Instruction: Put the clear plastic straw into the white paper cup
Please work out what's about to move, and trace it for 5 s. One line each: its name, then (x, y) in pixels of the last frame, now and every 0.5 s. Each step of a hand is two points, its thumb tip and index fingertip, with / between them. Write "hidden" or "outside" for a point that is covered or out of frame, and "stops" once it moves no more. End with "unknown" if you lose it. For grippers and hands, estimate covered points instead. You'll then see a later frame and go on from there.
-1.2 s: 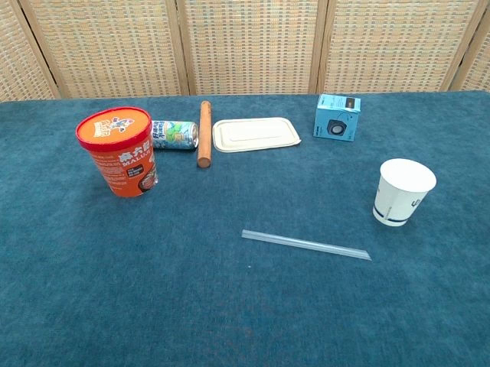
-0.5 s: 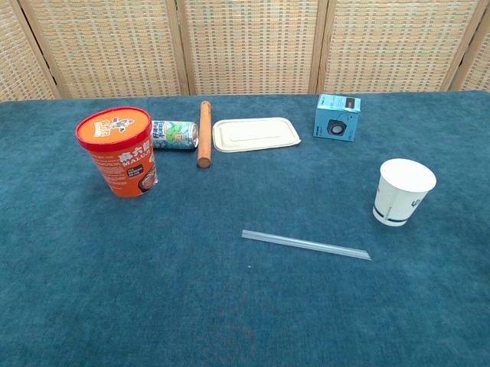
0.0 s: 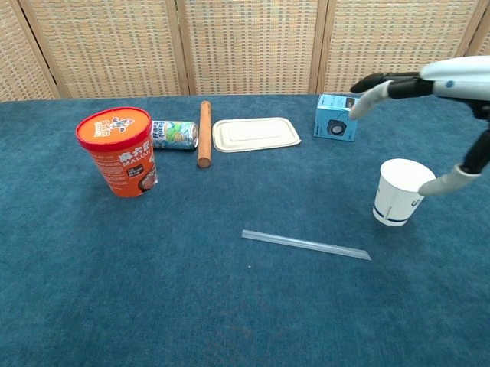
clear plastic straw: (306, 245) (306, 245) (306, 245) (306, 245) (306, 245) (302, 242) (292, 234) (277, 197) (301, 135) (368, 99) (380, 128)
five-fingered robot hand: (421, 191)/(352, 116) (297, 218)/(267, 179) (269, 235)/(257, 212) (266, 245)/(258, 225) (270, 248)/(263, 231) (269, 250)/(264, 237) (260, 246)/(255, 236) (246, 200)/(241, 192) (275, 121)/(272, 113) (350, 74)/(347, 65) (362, 100)/(358, 93)

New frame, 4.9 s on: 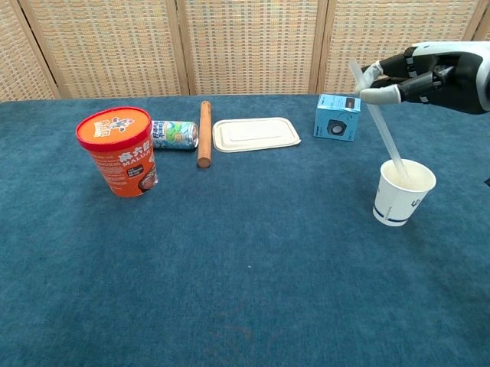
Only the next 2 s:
clear plastic straw: (381, 124) (377, 143) (383, 160) stops
five-fingered robot hand: (362, 96)/(358, 89) (359, 116)/(356, 109) (367, 134)/(363, 119) (391, 144)/(372, 92) (465, 149)/(433, 52)

